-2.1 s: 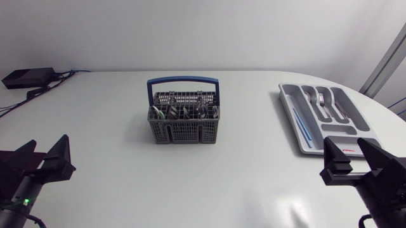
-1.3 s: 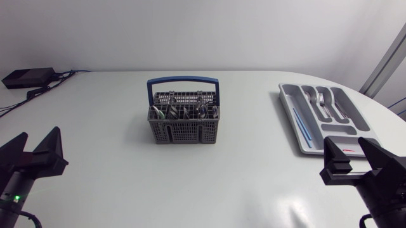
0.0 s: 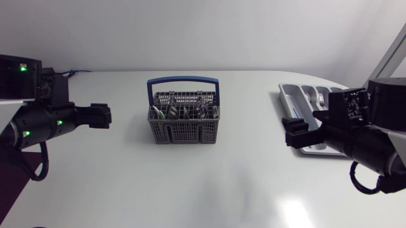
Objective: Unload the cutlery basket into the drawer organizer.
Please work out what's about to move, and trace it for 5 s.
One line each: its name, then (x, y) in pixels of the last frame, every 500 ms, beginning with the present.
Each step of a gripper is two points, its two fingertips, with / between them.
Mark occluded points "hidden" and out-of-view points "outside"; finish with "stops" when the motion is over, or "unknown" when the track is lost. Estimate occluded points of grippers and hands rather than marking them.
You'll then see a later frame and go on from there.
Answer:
robot's left gripper: (82, 114)/(113, 115) (101, 113)/(130, 120) (115, 106)/(140, 116) (127, 95)/(150, 105) (133, 95)/(155, 106) (132, 94)/(153, 106) (130, 101)/(151, 109) (121, 103)/(142, 108) (114, 106)/(135, 109) (114, 109)/(134, 111) (111, 112)/(132, 114)
robot's right gripper: (281, 121)/(313, 115) (256, 135)/(283, 122) (237, 142)/(260, 127) (228, 145)/(248, 129) (226, 145)/(247, 128) (222, 147)/(242, 129) (207, 144)/(227, 124) (177, 135)/(198, 114) (160, 129)/(181, 109) (155, 125)/(174, 108) (158, 122)/(171, 109)

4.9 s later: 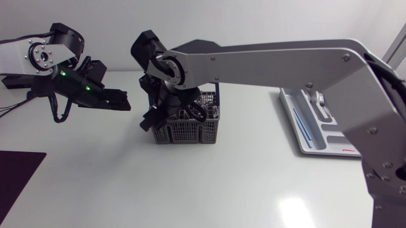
pale green plastic spoon: hidden hidden hidden hidden hidden hidden hidden (160, 113) (167, 110) (208, 108) (269, 112)
robot's left gripper: (111, 111)/(132, 113) (111, 112)/(132, 114) (112, 112)/(133, 114) (113, 114)/(133, 116) (112, 113)/(132, 116) (111, 113)/(132, 116) (111, 113)/(132, 116) (111, 106)/(132, 111) (108, 102)/(129, 108) (115, 101)/(136, 108) (121, 101)/(143, 110)
robot's right gripper: (159, 123)/(173, 110) (158, 119)/(169, 109) (159, 116)/(165, 110) (160, 115)/(163, 112) (162, 116)/(163, 115) (162, 110)/(163, 109) (161, 103)/(161, 103) (160, 95)/(161, 95) (167, 90)/(167, 90) (205, 102)/(205, 101) (283, 104)/(284, 104)

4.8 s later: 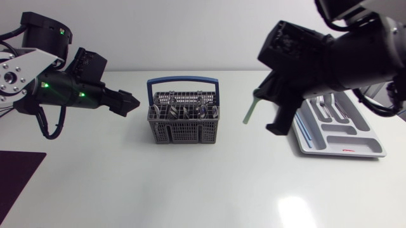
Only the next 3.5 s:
pale green plastic spoon: (252, 107) (293, 118) (333, 130) (359, 133) (366, 135) (357, 141) (354, 149) (354, 150)
robot's left gripper: (120, 101)/(141, 109) (124, 102)/(145, 111) (130, 103)/(150, 113) (130, 104)/(150, 115) (131, 107)/(151, 117) (132, 108)/(152, 119) (135, 103)/(154, 120) (138, 98)/(152, 122)
robot's right gripper: (256, 97)/(256, 97) (313, 115)/(313, 114) (344, 123)/(344, 122) (358, 127)/(358, 126) (365, 134)/(365, 133) (355, 134)/(355, 131) (341, 135)/(342, 125) (309, 133)/(313, 120)

